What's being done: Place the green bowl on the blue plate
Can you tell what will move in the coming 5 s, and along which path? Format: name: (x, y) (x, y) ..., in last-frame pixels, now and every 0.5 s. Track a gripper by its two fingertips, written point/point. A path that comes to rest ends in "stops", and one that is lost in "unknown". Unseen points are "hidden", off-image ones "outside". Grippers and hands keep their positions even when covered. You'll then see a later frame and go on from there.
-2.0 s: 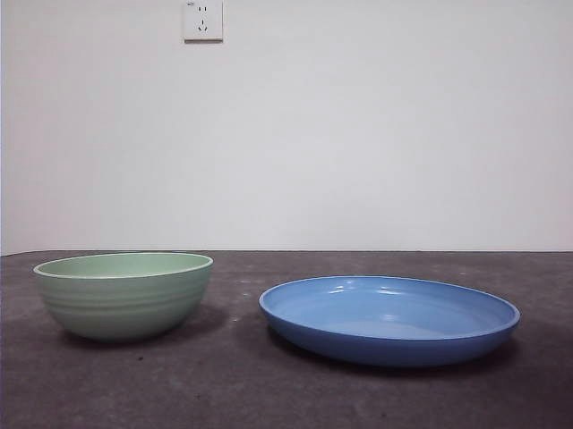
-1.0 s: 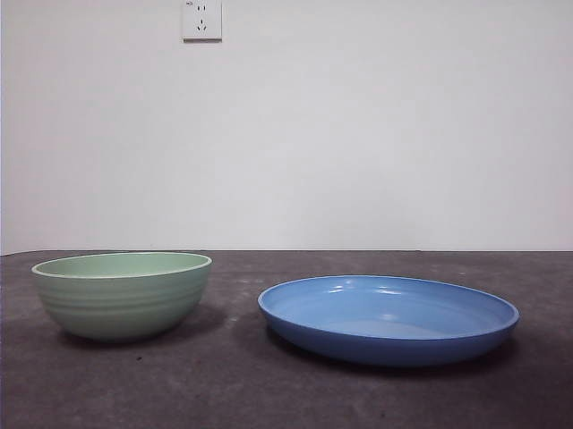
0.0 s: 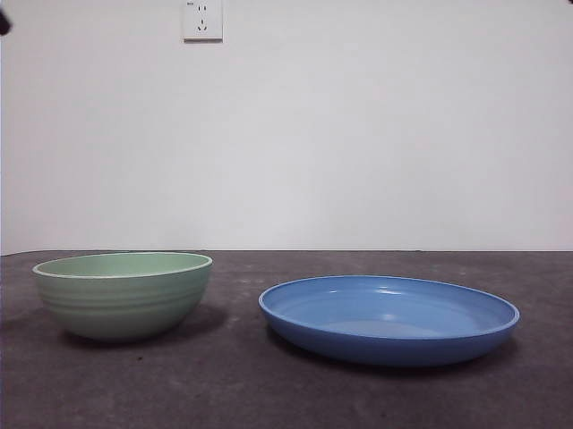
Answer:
green bowl: (123, 296) (123, 296) (123, 296) (123, 296) (123, 296) (123, 296) (123, 296) (122, 295) (123, 279) (184, 206) (300, 198)
left gripper: (8, 31)/(11, 24) (49, 15)/(72, 1) (29, 42)/(104, 0) (20, 56)/(101, 0) (24, 155)/(109, 85) (12, 257)/(109, 219) (24, 300)/(103, 276) (45, 301)/(81, 291) (56, 277)/(67, 273) (119, 202)/(130, 198) (235, 198)/(244, 194)
right gripper: outside (492, 0)/(512, 9) (458, 0)/(526, 32) (468, 0)/(540, 59) stops

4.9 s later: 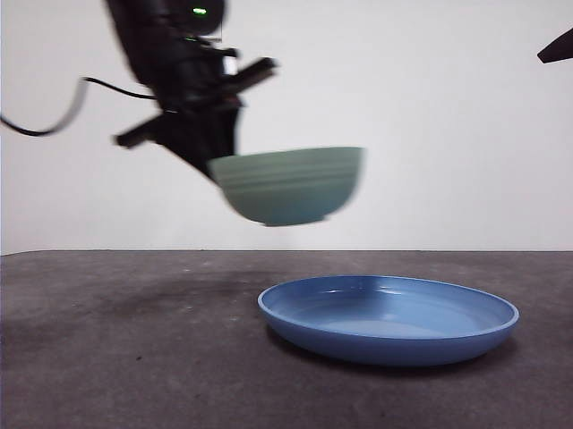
green bowl: (286, 185) (350, 246) (385, 284) (389, 290) stops
left gripper: (223, 188)/(233, 183) (280, 238)/(289, 234) (311, 272)/(321, 269) (288, 253)/(342, 240) (219, 84)/(304, 63) outside outside outside outside outside outside
right gripper: (468, 0)/(540, 59) (468, 0)/(540, 59) (468, 0)/(540, 59) (468, 0)/(540, 59) (468, 0)/(540, 59) (468, 0)/(540, 59) (478, 0)/(549, 70) (484, 0)/(556, 76) (500, 32)/(569, 102) (499, 128)/(571, 181) (486, 224)/(542, 262)

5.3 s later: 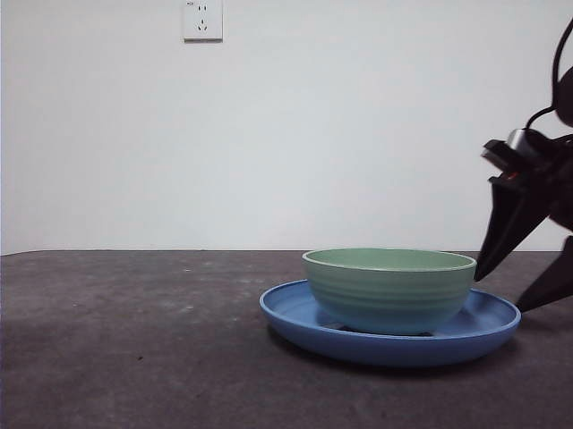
green bowl: (389, 290) (390, 291) (371, 269) (306, 238) (264, 268) (266, 285) stops
blue plate: (389, 321) (390, 321) (371, 297) (303, 265) (260, 298) (265, 314) stops
right gripper: (477, 280)/(517, 310) (475, 310)/(499, 319) (459, 296)/(471, 299) (395, 260)/(406, 263) (356, 290)/(367, 291) (350, 241)/(387, 261) (394, 105)/(461, 155) outside outside outside outside

